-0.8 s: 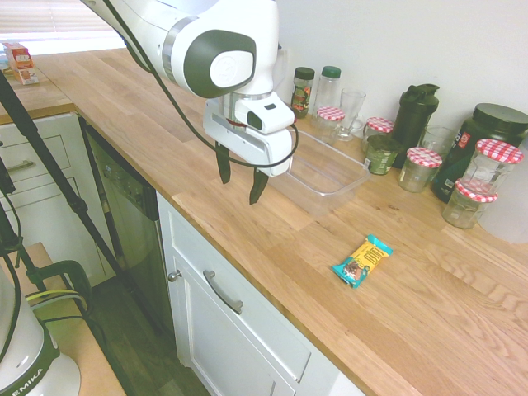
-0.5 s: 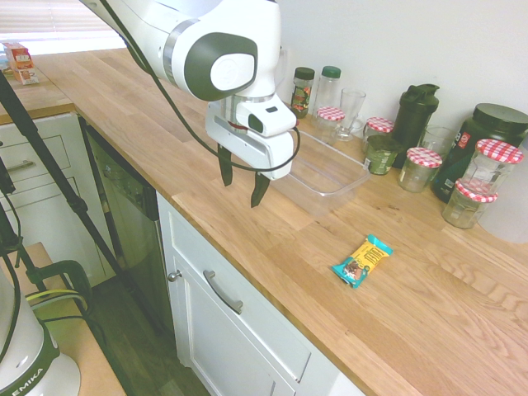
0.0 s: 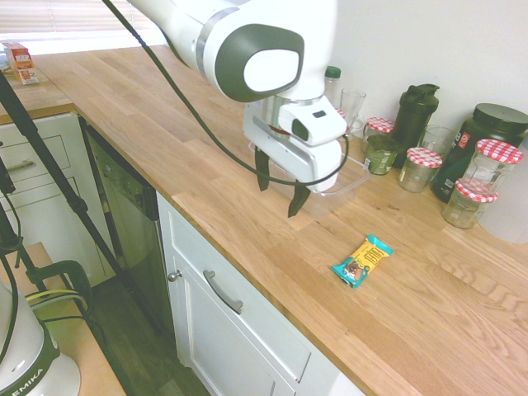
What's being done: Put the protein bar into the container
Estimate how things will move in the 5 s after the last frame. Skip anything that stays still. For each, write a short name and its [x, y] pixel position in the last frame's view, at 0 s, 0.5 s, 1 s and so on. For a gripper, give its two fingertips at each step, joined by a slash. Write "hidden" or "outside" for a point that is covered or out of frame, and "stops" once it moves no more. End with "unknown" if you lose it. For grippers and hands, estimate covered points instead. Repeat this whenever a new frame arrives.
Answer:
yellow and teal protein bar: [362, 262] [362, 262] [362, 262] [362, 262] [362, 262] [361, 261] [361, 259] [349, 210] [334, 155] [327, 152] [320, 179]
gripper: [293, 213]/[267, 188] [350, 242]/[320, 213] [378, 258]/[345, 230] [380, 271]/[347, 244] [383, 274]/[349, 247] [377, 268]/[354, 251] [372, 262]/[359, 252] [386, 216]/[371, 206] [350, 162]/[336, 155] [334, 156]/[322, 150] [336, 154]/[323, 148]

